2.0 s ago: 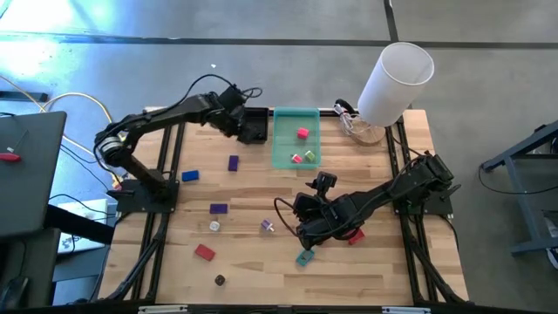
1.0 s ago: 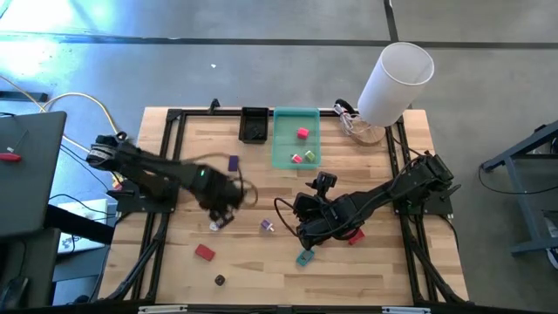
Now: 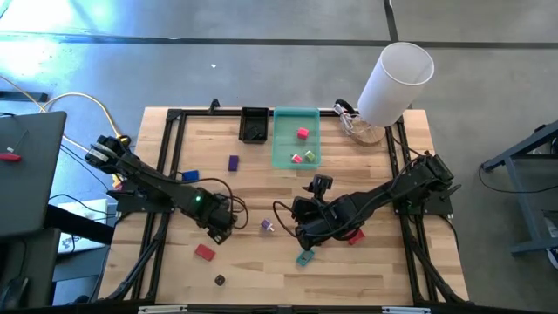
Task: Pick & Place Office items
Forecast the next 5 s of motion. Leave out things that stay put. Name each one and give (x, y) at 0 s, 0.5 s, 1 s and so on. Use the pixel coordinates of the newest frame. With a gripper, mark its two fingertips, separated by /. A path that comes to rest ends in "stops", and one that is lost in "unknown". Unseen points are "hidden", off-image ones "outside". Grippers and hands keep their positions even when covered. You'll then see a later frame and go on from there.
robot's left gripper: (208, 221)/(216, 230) (207, 219)/(215, 228) (208, 221)/(216, 229) (209, 222)/(217, 229) (208, 220)/(216, 228) (210, 222)/(214, 227) (221, 216)/(225, 222) (229, 216)/(232, 222) (237, 210)/(240, 218) (251, 212)/(253, 221) (267, 207)/(268, 216)
robot's right gripper: (298, 206)/(303, 188) (298, 205)/(303, 188) (298, 206)/(303, 188) (297, 206)/(302, 188) (296, 206)/(301, 189) (296, 208)/(301, 190) (296, 208)/(301, 190) (306, 206)/(311, 188) (325, 204)/(330, 187) (340, 202)/(348, 185) (308, 218)/(308, 202)

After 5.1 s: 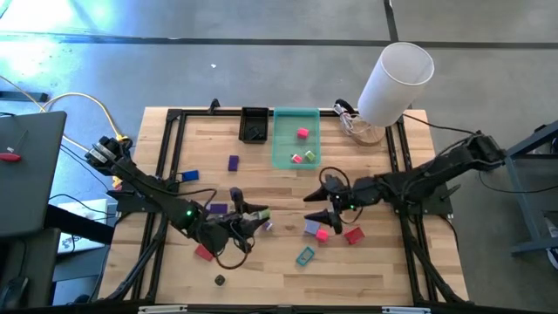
light green cylinder with metal stem: (262, 214) (270, 213) (279, 208) (285, 201) (286, 205) (287, 207) (287, 208) (286, 207) (285, 207) (287, 205) (288, 203)
robot's left gripper: (269, 209)/(270, 217) (276, 208)/(277, 216) (287, 203)/(287, 211) (293, 193)/(294, 201) (292, 195)/(293, 203) (294, 203)/(294, 212) (289, 208)/(289, 217) (288, 210)/(288, 219) stops
robot's right gripper: (304, 218)/(303, 203) (288, 218)/(284, 204) (288, 215)/(283, 201) (285, 216)/(279, 202) (283, 211)/(280, 204) (283, 213)/(280, 207) (283, 211)/(281, 205) (284, 212)/(282, 206) (283, 210)/(282, 203) (286, 207)/(285, 201) (286, 204)/(286, 198)

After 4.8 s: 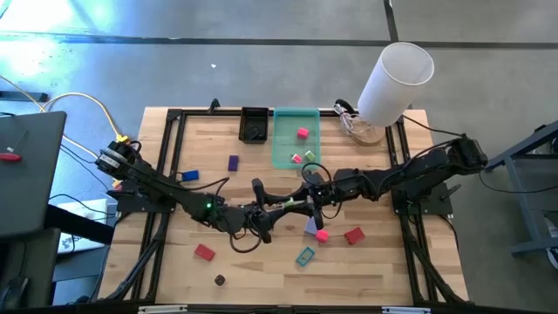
light green cylinder with metal stem: (288, 203) (289, 202) (289, 194) (303, 162) (317, 130) (310, 125) hidden hidden hidden hidden hidden
robot's right gripper: (286, 205)/(286, 198) (287, 204)/(286, 198) (287, 200)/(287, 194) (301, 167)/(304, 161) (312, 132)/(316, 127) (308, 120)/(313, 116) (304, 127)/(309, 124) (303, 123)/(307, 120) (306, 127)/(311, 123) (304, 127)/(311, 122) (306, 124)/(312, 117)

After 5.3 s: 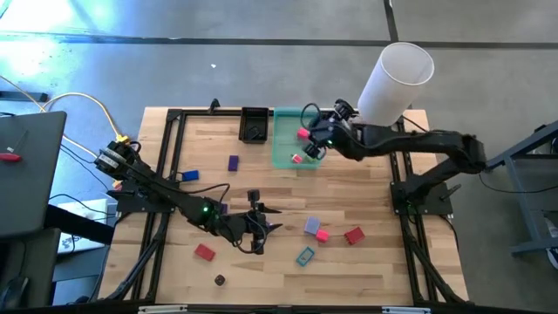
robot's left gripper: (282, 213)/(283, 224) (281, 213)/(282, 224) (281, 216)/(281, 228) (268, 189)/(273, 212) (225, 157)/(241, 167) (224, 156)/(240, 166) (225, 155)/(241, 163) (224, 161)/(239, 169) (224, 161)/(238, 170) (230, 164)/(237, 168) (239, 173)/(244, 179)
robot's right gripper: (309, 125)/(316, 116) (300, 147)/(311, 127) (298, 164)/(306, 143) (304, 204)/(308, 181) (311, 223)/(311, 198) stops

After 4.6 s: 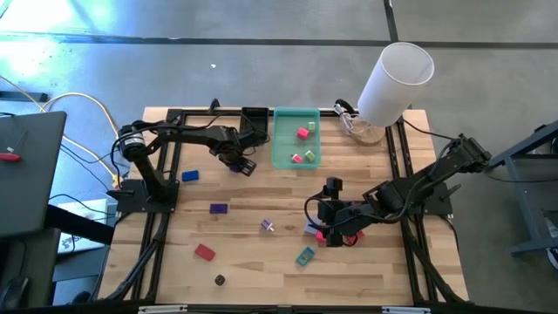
flat dark purple block: (235, 164) hidden (266, 230) (275, 238) (280, 241) (279, 242) (279, 244) (282, 239) (282, 239) (286, 240) (293, 224)
robot's left gripper: (231, 164)/(237, 168) (244, 181)/(249, 187) (264, 233)/(265, 241) (275, 240)/(274, 249) (280, 243)/(278, 251) (279, 248)/(276, 256) (280, 246)/(278, 254) (285, 236)/(282, 245) (284, 239)/(280, 248) (288, 231)/(281, 248) (279, 206)/(280, 227)
robot's right gripper: (308, 224)/(309, 200) (308, 229)/(308, 205) (295, 254)/(287, 233) (285, 250)/(278, 234) (283, 250)/(275, 235) (284, 254)/(276, 240) (281, 250)/(279, 247) (285, 247)/(283, 244) (285, 245)/(284, 243) (288, 245)/(287, 242) (296, 222)/(296, 219)

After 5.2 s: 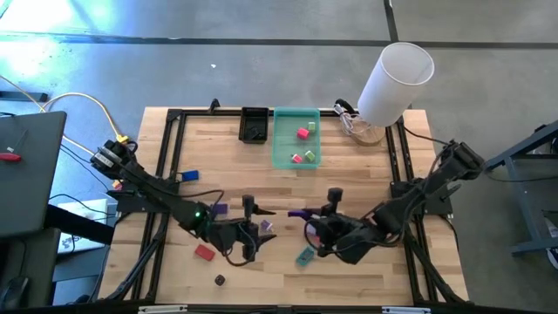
flat dark purple block: (297, 214) (291, 222) (294, 228) (292, 229) (291, 228) (291, 226) (282, 195) (267, 146) hidden hidden hidden
robot's left gripper: (277, 213)/(277, 234) (277, 214)/(278, 236) (280, 217)/(281, 239) (289, 216)/(290, 239) (289, 222)/(290, 235) (289, 226)/(289, 230) (278, 199)/(279, 203) (258, 149)/(260, 151) (244, 123)/(247, 124) stops
robot's right gripper: (302, 214)/(302, 211) (296, 222)/(296, 219) (299, 228)/(299, 225) (295, 230)/(295, 227) (295, 230)/(295, 226) (296, 234)/(295, 224) (301, 229)/(304, 211) (301, 230)/(304, 211) (300, 227)/(303, 209) (298, 223)/(302, 204) (298, 221)/(301, 203)

